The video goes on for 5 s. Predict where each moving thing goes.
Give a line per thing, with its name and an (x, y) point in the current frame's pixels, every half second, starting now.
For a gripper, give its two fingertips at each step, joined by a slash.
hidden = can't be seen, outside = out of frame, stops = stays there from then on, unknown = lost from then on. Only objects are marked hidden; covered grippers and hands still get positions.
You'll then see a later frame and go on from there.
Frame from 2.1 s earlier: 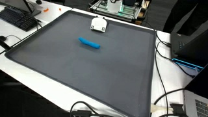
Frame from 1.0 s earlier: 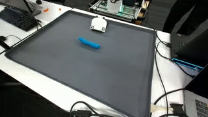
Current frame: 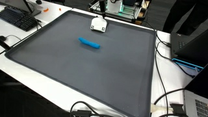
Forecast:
white dough scraper: (99, 25) (99, 25) (99, 25) (98, 24) (97, 24) (96, 22) (97, 17) (99, 20) (97, 27) (94, 36) (92, 38)
gripper: (104, 11)/(104, 17) (104, 15)/(103, 22) (101, 18)/(100, 24) (100, 21)/(99, 25) (98, 24)/(98, 24) (96, 23)/(96, 23) (98, 17)/(98, 17) (101, 18)/(101, 19) (99, 29)/(100, 29) (95, 33)/(95, 33) (93, 34)/(93, 35)

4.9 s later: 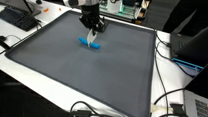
white dough scraper: (92, 37) (92, 40) (93, 43) (94, 43) (94, 44) (96, 43) (101, 41) (100, 40) (95, 38) (92, 38) (90, 40)
gripper: (93, 34)/(94, 35) (94, 37)/(94, 37) (94, 41)/(95, 41) (95, 42)/(95, 42) (95, 43)/(96, 43) (97, 41)/(98, 42) (103, 39)/(103, 39) (102, 37)/(102, 38) (95, 35)/(96, 35) (93, 36)/(93, 36) (91, 38)/(91, 38)

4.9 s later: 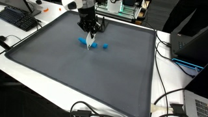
gripper: (91, 38)/(92, 38) (91, 39)/(91, 39) (91, 40)/(92, 40) (92, 40)/(92, 41) (92, 40)/(93, 41) (95, 40)/(95, 40) (96, 39)/(96, 39) (92, 36)/(93, 37) (88, 36)/(89, 36) (87, 37)/(88, 37) (88, 38)/(88, 38)

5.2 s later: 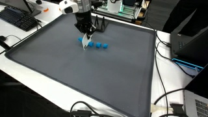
white dough scraper: (87, 40) (87, 41) (88, 40) (89, 39) (91, 37) (90, 36) (86, 35) (82, 36) (82, 38) (82, 39) (84, 39)
gripper: (88, 39)/(88, 39) (88, 39)/(89, 39) (89, 39)/(89, 39) (90, 37)/(91, 37) (92, 36)/(93, 36) (91, 35)/(92, 35) (87, 33)/(87, 33) (83, 34)/(83, 34) (82, 36)/(82, 37) (83, 37)/(83, 38) (84, 38)/(84, 38)

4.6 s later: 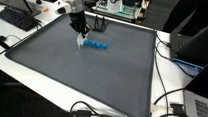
white dough scraper: (83, 39) (84, 38) (85, 37) (87, 33) (90, 27) (93, 23) (96, 20) (98, 19) (97, 21) (97, 22) (97, 23)
gripper: (83, 38)/(84, 38) (84, 38)/(84, 38) (86, 36)/(87, 36) (88, 33)/(89, 33) (91, 24)/(91, 25) (94, 16)/(94, 17) (98, 15)/(98, 15) (99, 19)/(98, 19) (99, 21)/(98, 21) (97, 23)/(97, 23) (98, 23)/(97, 24)

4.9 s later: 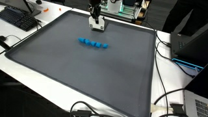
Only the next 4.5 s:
gripper: (98, 23)/(97, 24) (98, 24)/(98, 24) (98, 24)/(98, 24) (98, 24)/(98, 24) (99, 24)/(98, 25) (100, 21)/(98, 25) (101, 15)/(99, 20) (99, 6)/(100, 13) outside/(103, 5) (96, 1)/(108, 4)

